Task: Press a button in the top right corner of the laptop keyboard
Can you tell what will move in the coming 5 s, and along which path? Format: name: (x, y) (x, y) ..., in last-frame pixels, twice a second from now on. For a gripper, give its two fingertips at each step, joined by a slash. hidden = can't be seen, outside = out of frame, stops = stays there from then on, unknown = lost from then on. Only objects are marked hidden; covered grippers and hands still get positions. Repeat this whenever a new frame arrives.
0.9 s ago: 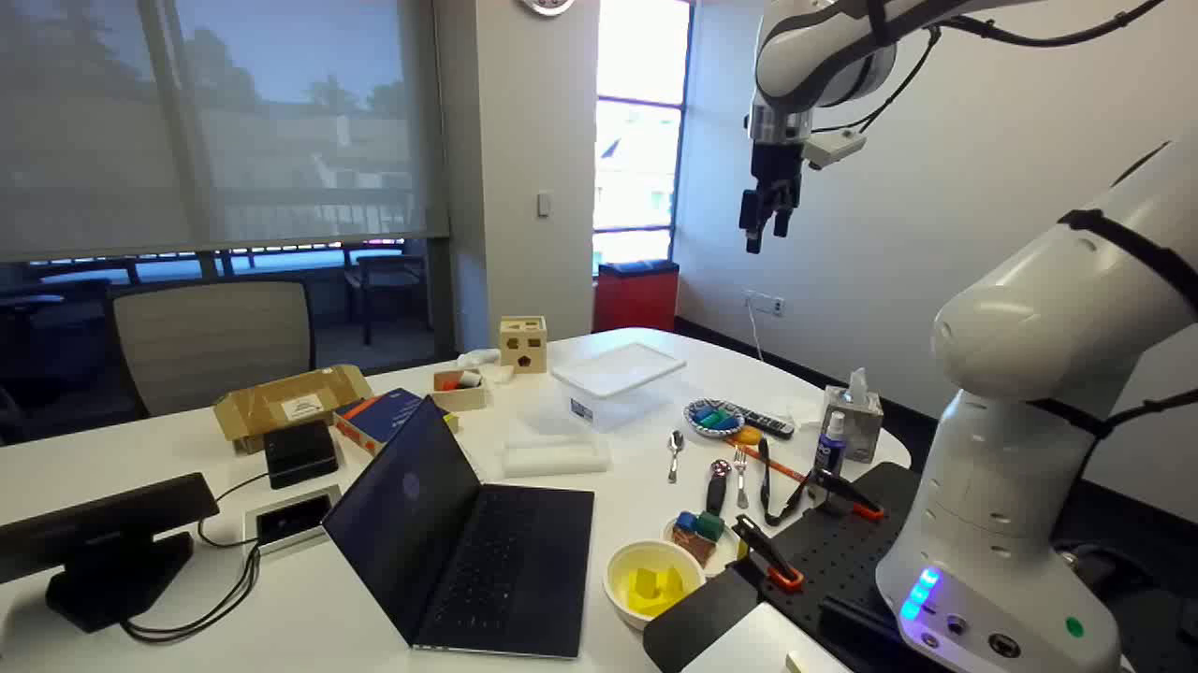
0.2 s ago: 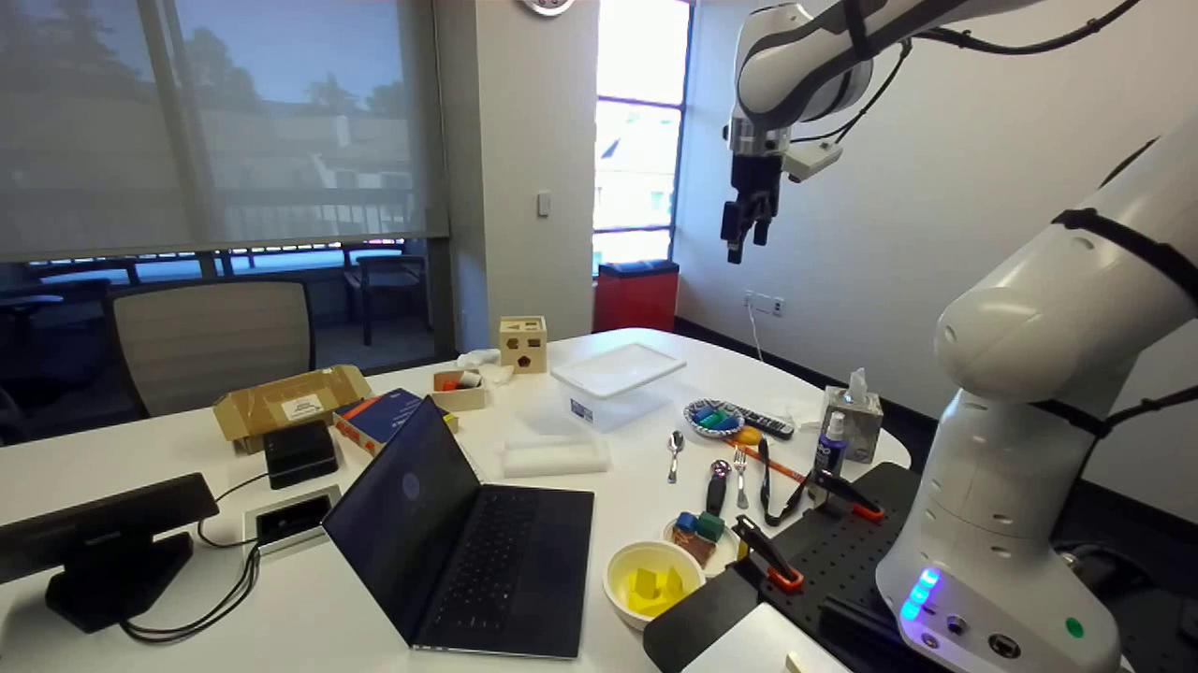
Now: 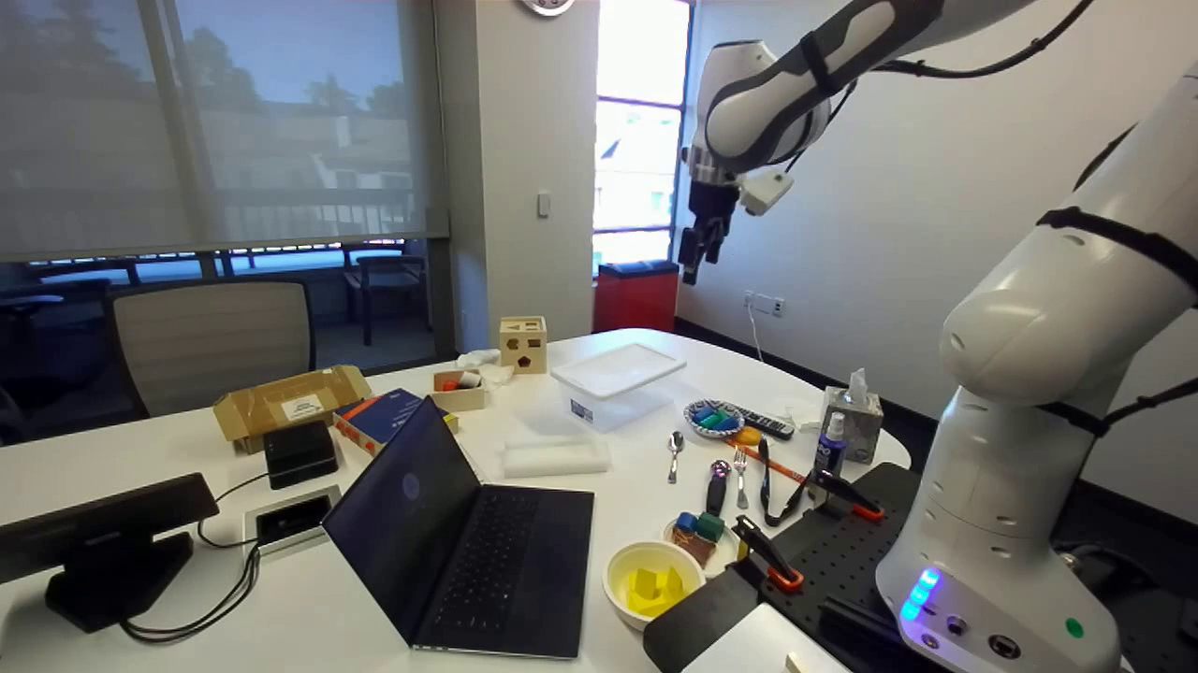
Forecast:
gripper: (711, 261)/(691, 281) (610, 340)/(595, 363) (544, 409)/(530, 431) (504, 450)/(498, 458) (478, 483)/(478, 484) (474, 492)/(474, 492) stops

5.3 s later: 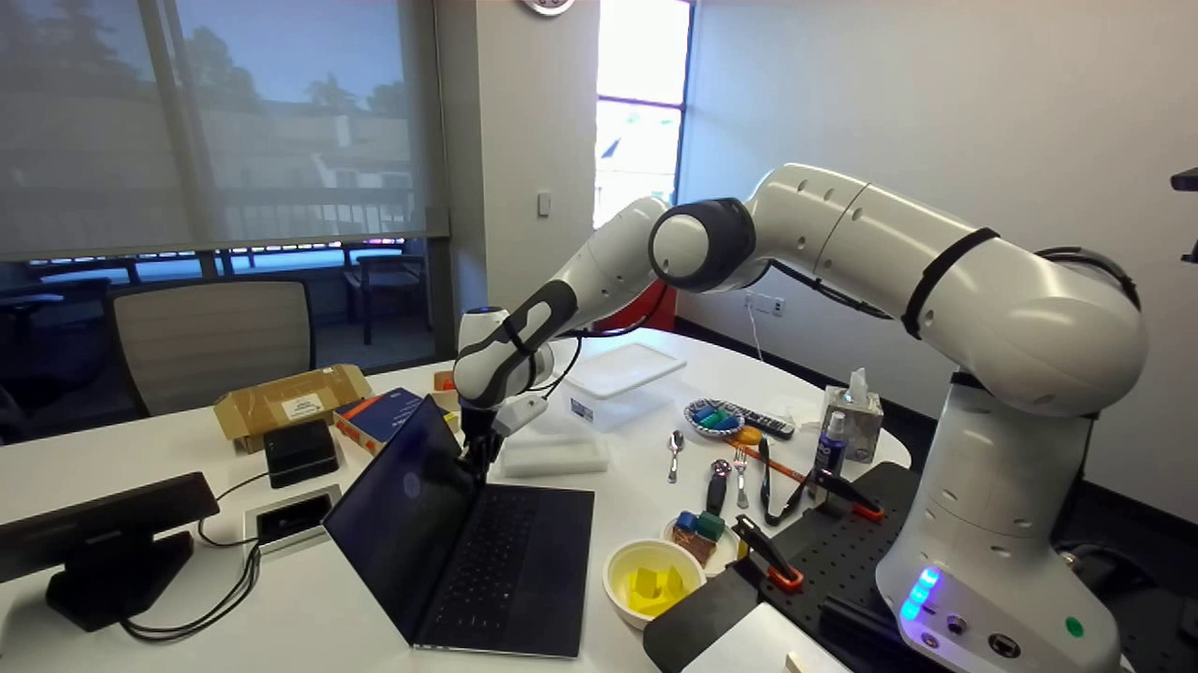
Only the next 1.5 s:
gripper: (479, 486)/(479, 486) (491, 469)/(487, 471) (517, 432)/(499, 447) (555, 388)/(536, 407)

